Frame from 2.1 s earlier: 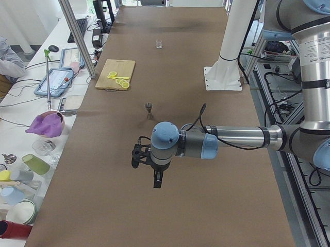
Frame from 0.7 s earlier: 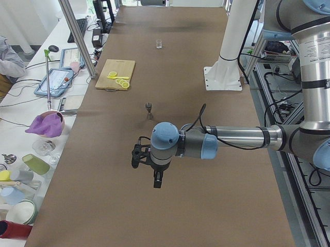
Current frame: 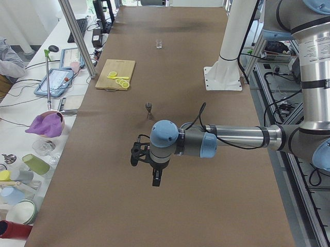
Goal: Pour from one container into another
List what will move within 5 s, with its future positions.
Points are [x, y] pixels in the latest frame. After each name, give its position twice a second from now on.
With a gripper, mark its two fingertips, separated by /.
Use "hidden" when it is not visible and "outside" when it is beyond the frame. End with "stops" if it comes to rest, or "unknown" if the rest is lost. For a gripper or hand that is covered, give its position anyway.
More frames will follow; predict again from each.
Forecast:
robot's left gripper: [156, 182]/[158, 163] [154, 180]/[157, 161] [151, 174]/[154, 155] [149, 169]/[153, 151] [134, 150]/[144, 136] [129, 147]/[141, 135] [131, 143]/[145, 135] [141, 134]/[155, 130] [147, 128]/[161, 126] [152, 121]/[164, 118] [154, 114]/[165, 110]
robot's right gripper: [164, 7]/[164, 4] [164, 8]/[165, 4] [166, 7]/[166, 4] [165, 7]/[164, 3] [165, 15]/[161, 12] [165, 25]/[159, 22] [166, 28]/[159, 25] [170, 28]/[162, 26] [170, 30]/[162, 27] [168, 33]/[159, 31] [168, 34]/[159, 32]

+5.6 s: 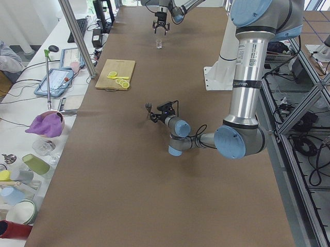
robot's left gripper: [152, 113]/[163, 108] [146, 117]/[156, 110] [147, 116]/[155, 108] [153, 114]/[161, 105] [151, 118]/[156, 109] [150, 116]/[155, 106] [149, 116]/[153, 107] [148, 117]/[151, 108] [147, 117]/[149, 110] [146, 117]/[149, 109] [146, 114]/[147, 109]
robot's right gripper: [165, 38]/[156, 36] [166, 40]/[156, 38] [164, 42]/[155, 41] [161, 44]/[152, 42] [163, 46]/[154, 44] [164, 46]/[155, 44] [164, 48]/[155, 46] [164, 48]/[155, 46] stops

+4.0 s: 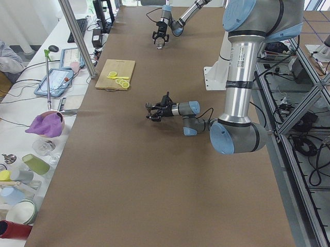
steel jigger: [149, 111] [149, 110] [149, 110] [148, 109] [148, 103] [148, 86] [148, 81] [148, 79] [149, 78] stops
small clear glass: [159, 44] [159, 44] [159, 44] [159, 44] [158, 44] [156, 43] [153, 38] [148, 34] [147, 33] [151, 37] [154, 41]
robot's left gripper: [147, 117]/[149, 110] [146, 116]/[148, 109] [146, 114]/[147, 109] [146, 113]/[147, 111] [146, 106]/[147, 104] [145, 90]/[146, 88] [145, 84]/[146, 82] [146, 83]/[147, 81] [146, 80]/[147, 78] stops
robot's right gripper: [163, 48]/[155, 46] [163, 49]/[155, 47] [162, 50]/[154, 48] [161, 50]/[154, 48] [160, 50]/[155, 49] [158, 48]/[153, 47] [154, 44]/[149, 42] [149, 40]/[144, 39] [148, 37]/[143, 35] [151, 38]/[146, 37] [156, 47]/[151, 46]

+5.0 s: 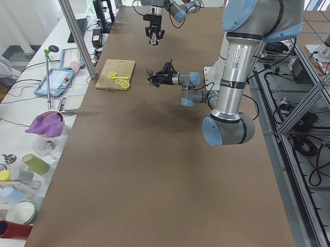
steel jigger: [151, 77] [150, 80] [150, 83] [150, 85] [152, 82] [155, 78] [157, 74] [159, 73] [161, 72] [163, 71] [163, 71]
small clear glass: [154, 41] [155, 43] [157, 45] [158, 47] [158, 46] [158, 44] [158, 42] [159, 45] [161, 47] [163, 50] [162, 52]
robot's left gripper: [148, 80]/[149, 78] [148, 82]/[149, 80] [148, 85]/[149, 82] [148, 89]/[149, 87] [150, 89]/[151, 87] [150, 85]/[152, 83] [155, 78]/[156, 76] [160, 74]/[161, 73] stops
robot's right gripper: [157, 47]/[151, 46] [161, 52]/[155, 51] [160, 55]/[154, 54] [161, 54]/[154, 53] [161, 54]/[155, 52] [161, 51]/[154, 50] [161, 50]/[155, 49] [162, 51]/[155, 50] [165, 53]/[158, 52] [167, 56]/[161, 56] [166, 58]/[160, 58]

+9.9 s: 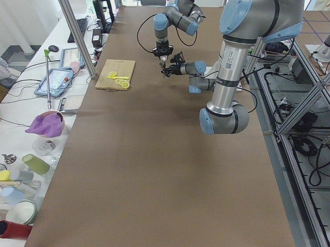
steel jigger: [163, 69] [163, 69] [163, 69] [163, 69] [163, 69] [164, 70] [164, 74] [164, 82] [162, 90] [159, 97] [156, 104]
small clear glass: [163, 57] [163, 57] [163, 58] [162, 54] [161, 50] [160, 44] [157, 35] [154, 33] [153, 34] [152, 35] [152, 36]
robot's left gripper: [162, 72]/[163, 71] [162, 72]/[163, 71] [162, 72]/[163, 71] [162, 72]/[163, 71] [162, 72]/[163, 70] [162, 72]/[163, 71] [162, 77]/[163, 75] [162, 85]/[164, 84] [159, 94]/[160, 92] [155, 100]/[156, 98] [153, 107]/[154, 105]
robot's right gripper: [167, 60]/[161, 61] [167, 60]/[160, 61] [166, 60]/[160, 61] [166, 58]/[160, 60] [165, 57]/[159, 58] [162, 51]/[156, 51] [160, 41]/[154, 40] [157, 39]/[151, 38] [154, 41]/[149, 40] [155, 41]/[149, 40] [155, 43]/[150, 42]

